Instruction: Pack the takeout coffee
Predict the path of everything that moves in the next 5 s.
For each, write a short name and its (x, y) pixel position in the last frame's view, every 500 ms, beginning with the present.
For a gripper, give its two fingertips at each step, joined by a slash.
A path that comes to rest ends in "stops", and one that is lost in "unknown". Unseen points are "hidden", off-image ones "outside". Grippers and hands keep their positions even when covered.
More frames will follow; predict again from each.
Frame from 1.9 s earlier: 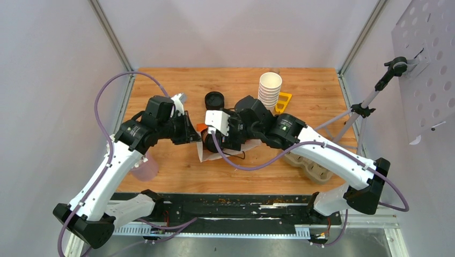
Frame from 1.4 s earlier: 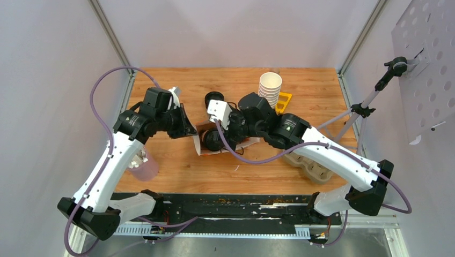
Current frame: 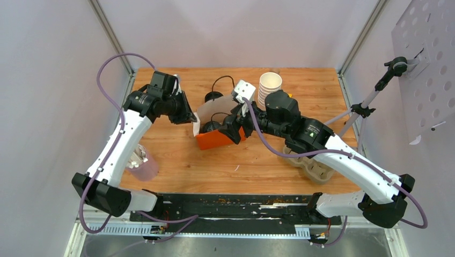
white wrapped straw: hidden hidden hidden (136, 153) hidden hidden (139, 153) (147, 132) (172, 107) (201, 97) (218, 104)
robot's left gripper: (193, 120)/(195, 119) (192, 114)/(198, 111) (178, 102)/(194, 99) (134, 131)/(160, 128) (140, 154)/(157, 150) (146, 159)/(152, 158) (146, 149)/(146, 149) (142, 131)/(142, 131) (162, 114)/(162, 114) (193, 105)/(193, 105) (208, 101)/(208, 101)
robot's right gripper: (219, 129)/(230, 111) (222, 129)/(233, 112) (226, 129)/(243, 110) (231, 129)/(250, 112) (232, 130)/(251, 112) (233, 131)/(252, 114) (234, 132)/(253, 114) (236, 126)/(256, 109) (238, 123)/(259, 108) (243, 122)/(265, 107) (249, 124)/(272, 108)

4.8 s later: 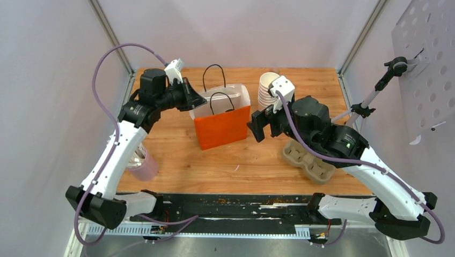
white wrapped straw: (215, 99) (224, 112) stops
white wrapped straw: (136, 156) (136, 156) (136, 156) (136, 156) (136, 156) (136, 156) (136, 156) (137, 156) (137, 155) (137, 152) (139, 142)
robot's left gripper: (205, 101)/(205, 101) (195, 97)/(212, 95) (156, 117)/(179, 113) (133, 148)/(157, 142) (135, 153)/(149, 150) (140, 150)/(147, 148) (138, 148)/(144, 146) (136, 149)/(142, 147) (137, 145)/(139, 145) (135, 141)/(135, 141) (128, 135)/(128, 135)
robot's right gripper: (248, 123)/(271, 107) (251, 122)/(274, 107) (255, 123)/(278, 108) (260, 131)/(282, 115) (255, 130)/(276, 112) (253, 130)/(274, 111) (253, 129)/(273, 110) (251, 130)/(271, 110) (250, 130)/(270, 110) (250, 130)/(270, 111) (248, 127)/(268, 106)

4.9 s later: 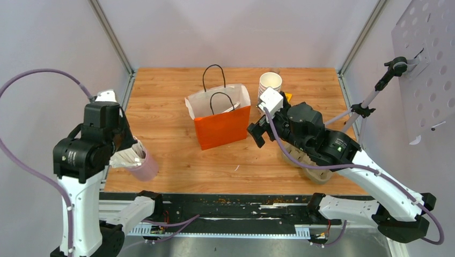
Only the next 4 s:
white wrapped straw: (137, 148) (147, 119) (164, 99) (195, 98) (217, 101) (225, 111) stops
robot's left gripper: (129, 137)/(129, 137) (128, 121)/(128, 121) (152, 92)/(152, 92) (183, 92)/(183, 92) (201, 94)/(201, 94) (185, 89)/(200, 82) (163, 106)/(182, 105) (157, 139)/(176, 143) (154, 144)/(173, 148)
robot's right gripper: (248, 129)/(267, 108) (253, 119)/(274, 99) (257, 112)/(281, 94) (257, 112)/(281, 94) (256, 113)/(280, 95) (252, 118)/(276, 101) (249, 122)/(273, 114) (266, 131)/(290, 127) (268, 136)/(291, 131)

